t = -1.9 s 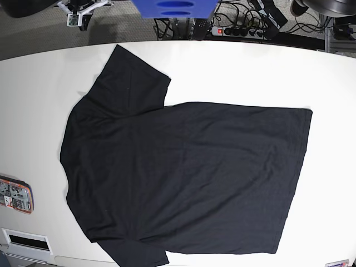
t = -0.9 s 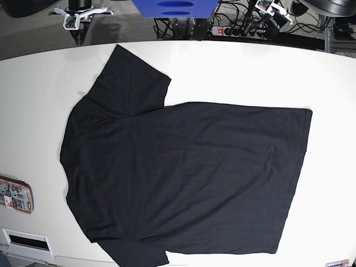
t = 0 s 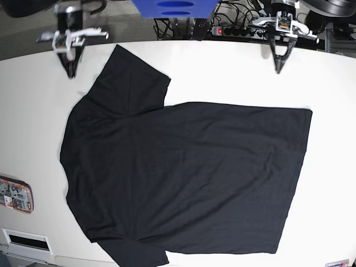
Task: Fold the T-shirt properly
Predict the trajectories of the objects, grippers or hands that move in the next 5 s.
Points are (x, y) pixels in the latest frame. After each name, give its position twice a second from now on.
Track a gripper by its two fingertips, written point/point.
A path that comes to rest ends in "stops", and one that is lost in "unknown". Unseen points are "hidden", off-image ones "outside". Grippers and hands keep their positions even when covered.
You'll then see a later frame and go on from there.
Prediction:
robot's left gripper: (279, 71)/(279, 71) (311, 71)/(311, 71) (315, 86)/(303, 83) (318, 95)/(307, 92) (312, 92)/(303, 86) (312, 92)/(303, 87) (313, 95)/(303, 89) (313, 95)/(303, 90) stops
robot's right gripper: (69, 75)/(68, 75) (83, 74)/(73, 80) (133, 58)/(128, 66) (135, 51)/(129, 60) (133, 48)/(123, 62) (131, 63)/(119, 76) (124, 40)/(117, 55) (122, 41)/(116, 56) (135, 51)/(128, 66) (134, 52)/(124, 67) (114, 68)/(101, 81)

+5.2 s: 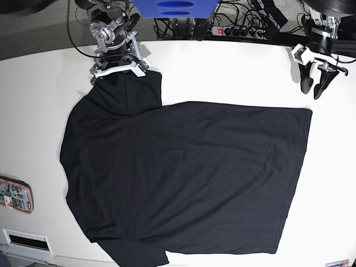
black T-shirt: (175, 169) (175, 169) (175, 169) (175, 169) (175, 169) (175, 169) (175, 169) (175, 169) (175, 172) (174, 181) (173, 195)
robot's left gripper: (313, 98)/(304, 93) (313, 100)/(304, 95) (319, 120)/(310, 112) (306, 121)/(300, 105) (305, 111)/(301, 95) (301, 128)/(298, 112) (299, 117)/(298, 117) (294, 125)/(293, 124) (296, 134)/(296, 134) (303, 162)/(303, 162) (305, 186)/(305, 186)
robot's right gripper: (113, 67)/(101, 80) (113, 68)/(113, 69) (114, 68)/(113, 68) (114, 67)/(113, 68) (114, 68)/(113, 68) (114, 67)/(114, 68) (114, 67)/(114, 68) (115, 68)/(114, 69) (113, 91)/(113, 91) (99, 126)/(99, 126) (102, 173)/(101, 174)

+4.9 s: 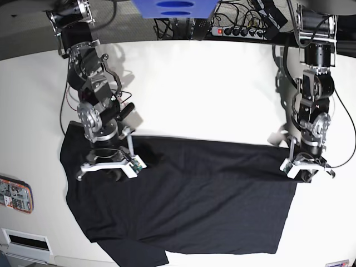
robot's left gripper: (305, 184)/(305, 183) (291, 201)/(290, 201) (292, 195)/(292, 194) (294, 191)/(293, 190) (302, 197)/(302, 197) (299, 187)/(299, 186) (303, 198)/(302, 197) (305, 205)/(293, 196) (296, 191)/(281, 192) (293, 185)/(279, 188) (291, 178)/(271, 177)
robot's right gripper: (98, 175)/(97, 175) (100, 168)/(99, 169) (93, 187)/(92, 187) (95, 183)/(94, 183) (94, 189)/(93, 189) (103, 191)/(84, 208) (110, 207)/(87, 226) (113, 188)/(89, 205) (103, 185)/(74, 190) (113, 187)/(84, 190) (125, 179)/(98, 178)

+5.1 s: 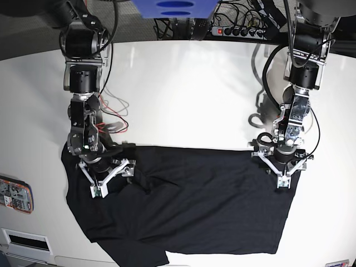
black T-shirt: (174, 198) (174, 198) (174, 198) (174, 197) (173, 198) (174, 197) (175, 195) (176, 194) (177, 189) (174, 176) (171, 157)
robot's left gripper: (291, 178)/(271, 177) (291, 171)/(273, 170) (292, 163)/(273, 162) (295, 165)/(276, 164) (284, 179)/(266, 177) (288, 165)/(270, 165) (287, 155)/(269, 155) (288, 152)/(270, 152) (285, 144)/(267, 143) (283, 137)/(264, 135) (290, 109)/(271, 107)
robot's right gripper: (127, 173)/(100, 172) (128, 163)/(102, 162) (123, 153)/(96, 157) (121, 151)/(94, 156) (120, 153)/(94, 157) (122, 152)/(95, 156) (120, 144)/(93, 152) (129, 140)/(103, 144) (127, 131)/(101, 136) (121, 112)/(94, 119) (109, 84)/(81, 89)

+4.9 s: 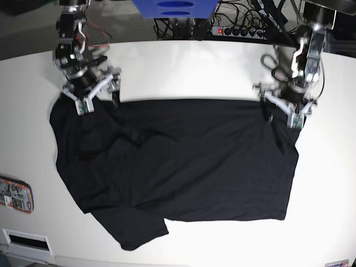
black T-shirt: (171, 161) (171, 140) (171, 123) (172, 116) (175, 111) (178, 108) (177, 108) (176, 107) (176, 107) (176, 108) (183, 111)
robot's left gripper: (289, 115)/(270, 113) (289, 92)/(270, 91) (290, 73)/(271, 72) (289, 65)/(270, 63) (290, 61)/(271, 59) (295, 57)/(276, 56) (295, 57)/(275, 56) (294, 58)/(274, 57) (293, 61)/(272, 60) (321, 89)/(300, 90) (320, 148)/(299, 151)
robot's right gripper: (110, 91)/(82, 96) (110, 63)/(81, 70) (110, 46)/(81, 54) (110, 40)/(81, 49) (118, 57)/(89, 67) (120, 60)/(90, 71) (106, 56)/(77, 66) (89, 41)/(60, 52) (83, 44)/(54, 55) (80, 49)/(52, 61) (61, 124)/(30, 128)

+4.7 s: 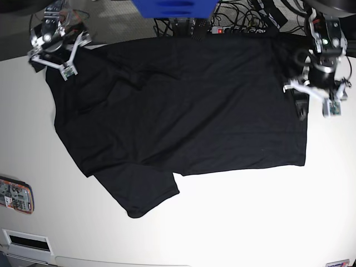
black T-shirt: (176, 108) (187, 113) (197, 118) (199, 120) (196, 122) (195, 124) (196, 129) stops
robot's left gripper: (325, 117)/(304, 119) (310, 143)/(289, 145) (292, 136)/(273, 138) (285, 148)/(265, 149) (287, 147)/(269, 149) (285, 167)/(267, 166) stops
robot's right gripper: (68, 52)/(39, 64) (58, 129)/(26, 133) (78, 149)/(46, 155) (117, 184)/(84, 193) (151, 165)/(125, 169) (152, 178)/(126, 178) (154, 211)/(123, 216) (174, 158)/(149, 174) (151, 178)/(136, 182) (176, 168)/(161, 176) (163, 166)/(148, 172)

